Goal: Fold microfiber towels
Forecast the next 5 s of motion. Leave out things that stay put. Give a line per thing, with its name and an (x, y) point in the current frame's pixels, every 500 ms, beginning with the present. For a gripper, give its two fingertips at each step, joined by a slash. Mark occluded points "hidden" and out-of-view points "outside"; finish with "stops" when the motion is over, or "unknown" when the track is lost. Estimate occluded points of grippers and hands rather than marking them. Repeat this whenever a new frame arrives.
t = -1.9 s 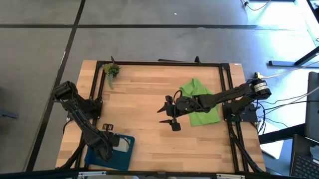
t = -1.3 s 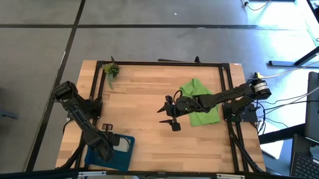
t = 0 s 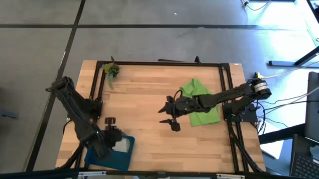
green microfiber towel: (200, 103) (200, 103) (200, 103) (199, 104) (196, 105) (193, 107) (189, 108) stops
robot's left gripper: (118, 133)/(118, 139) (136, 128)/(136, 133) (139, 125)/(139, 130) (139, 125)/(138, 130) (139, 126)/(137, 132) (137, 126)/(136, 131) (139, 127)/(138, 132) (153, 131)/(151, 135) (167, 127)/(166, 131) (171, 124)/(170, 128) (171, 123)/(170, 127)
robot's right gripper: (159, 122)/(158, 113) (174, 120)/(175, 111) (185, 123)/(189, 115) (190, 121)/(197, 116) (186, 128)/(191, 122) (170, 128)/(175, 123) (169, 126)/(173, 119) (176, 124)/(180, 116) (178, 123)/(181, 115) stops

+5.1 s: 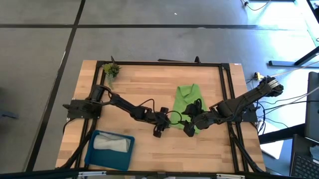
green microfiber towel: (188, 108) (188, 108) (187, 108) (184, 108) (183, 107) (180, 108) (175, 108) (169, 108) (166, 101) (162, 95) (160, 86)
robot's left gripper: (171, 123)/(170, 127) (170, 122)/(170, 124) (167, 119)/(167, 119) (167, 113)/(167, 113) (166, 112)/(166, 112) (164, 110)/(164, 110) (159, 103)/(159, 103) (156, 102)/(156, 102) (152, 101)/(152, 101) (141, 92)/(141, 92) (142, 70)/(142, 70)
robot's right gripper: (178, 122)/(182, 114) (178, 122)/(182, 114) (180, 127)/(182, 118) (174, 132)/(177, 123) (170, 124)/(175, 117) (171, 125)/(175, 119) (172, 125)/(175, 121) (171, 126)/(172, 124) (172, 126)/(172, 126) (179, 108)/(179, 108) (182, 79)/(182, 79)

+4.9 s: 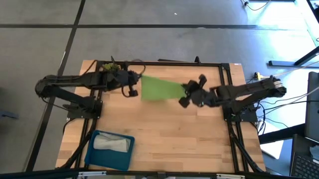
green microfiber towel: (159, 89) (164, 70) (162, 81) (160, 91) (161, 102) (162, 107) (162, 107) (162, 107) (162, 107) (162, 105) (162, 103)
robot's left gripper: (142, 76)/(142, 76) (141, 58)/(141, 58) (140, 74)/(140, 74) (135, 101)/(135, 101) (127, 119)/(127, 119) (132, 126)/(132, 126) (141, 126)/(141, 126) (147, 124)/(146, 127) (153, 128)/(152, 131) (152, 128)/(151, 131) (152, 125)/(152, 128)
robot's right gripper: (181, 86)/(181, 86) (185, 62)/(185, 62) (181, 74)/(182, 74) (178, 102)/(178, 102) (175, 124)/(175, 124) (174, 126)/(174, 125) (173, 125)/(173, 125) (173, 124)/(173, 124) (172, 119)/(172, 119) (171, 115)/(171, 115) (171, 112)/(171, 111)

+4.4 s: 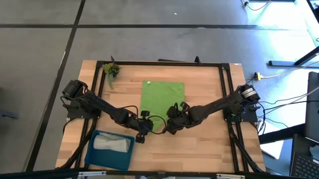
robot's left gripper: (152, 128)/(151, 131) (152, 125)/(152, 128) (152, 125)/(152, 128) (149, 120)/(149, 123) (146, 122)/(147, 125) (146, 124)/(146, 124) (144, 120)/(144, 120) (142, 125)/(142, 125) stops
robot's right gripper: (171, 116)/(171, 116) (171, 112)/(171, 112) (169, 108)/(169, 108) (166, 105)/(166, 105) (166, 105)/(166, 105) (167, 109)/(167, 109) (173, 123)/(173, 123) (174, 132)/(175, 130) (173, 142)/(173, 137) (174, 141)/(174, 136) (175, 137)/(176, 133)

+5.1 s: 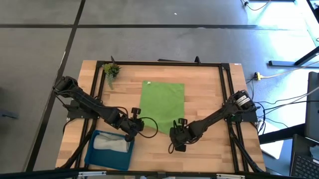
green microfiber towel: (162, 107) (162, 107) (160, 107) (160, 104) (159, 100) stops
robot's left gripper: (142, 126)/(142, 126) (142, 126)/(142, 126) (139, 128)/(139, 128) (139, 114)/(139, 114) (143, 97)/(143, 97) (143, 91)/(143, 91) (146, 88)/(146, 88) (145, 85)/(146, 88) (144, 98)/(144, 100) (141, 101)/(141, 104) (142, 110)/(142, 113)
robot's right gripper: (176, 137)/(176, 133) (176, 133)/(177, 132) (176, 129)/(176, 129) (177, 112)/(177, 112) (180, 98)/(180, 98) (178, 93)/(178, 93) (178, 92)/(180, 90) (177, 94)/(181, 88) (174, 108)/(177, 102) (174, 111)/(178, 106) (176, 101)/(180, 96)

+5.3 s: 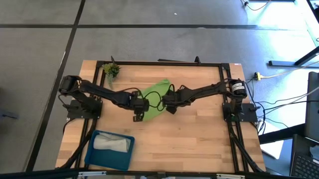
green microfiber towel: (158, 100) (157, 99) (156, 99) (157, 99) (157, 99) (156, 99) (153, 99) stops
robot's left gripper: (143, 106)/(143, 109) (137, 99)/(137, 102) (133, 103)/(134, 106) (141, 110)/(141, 113) (140, 104)/(141, 107) (136, 106)/(137, 109) (137, 112)/(137, 115) (137, 114)/(137, 117) (133, 121)/(133, 125) stops
robot's right gripper: (174, 100)/(178, 95) (167, 108)/(170, 102) (170, 101)/(174, 96) (170, 95)/(174, 89) (164, 101)/(167, 96) (161, 112)/(164, 106) (163, 108)/(166, 102) (162, 115)/(163, 108) (163, 125)/(163, 117) (162, 120)/(162, 113) (163, 120)/(163, 113)

